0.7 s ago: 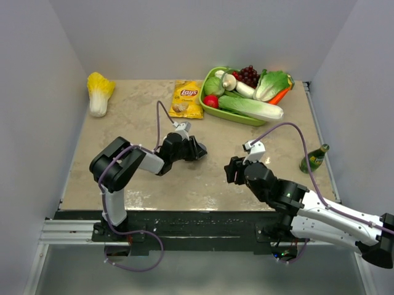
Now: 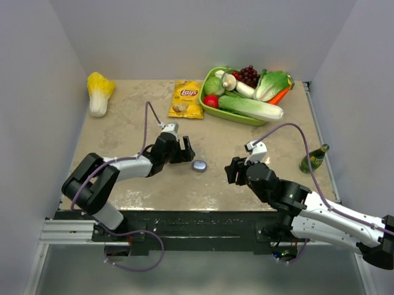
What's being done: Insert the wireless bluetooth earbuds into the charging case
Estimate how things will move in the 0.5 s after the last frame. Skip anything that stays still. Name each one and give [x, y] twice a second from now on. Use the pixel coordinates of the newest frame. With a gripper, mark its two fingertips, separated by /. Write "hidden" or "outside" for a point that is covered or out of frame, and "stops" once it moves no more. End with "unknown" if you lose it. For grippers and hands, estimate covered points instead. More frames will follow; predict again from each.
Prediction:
robot's left gripper: [177, 155]/[194, 154] [162, 152]/[178, 147]

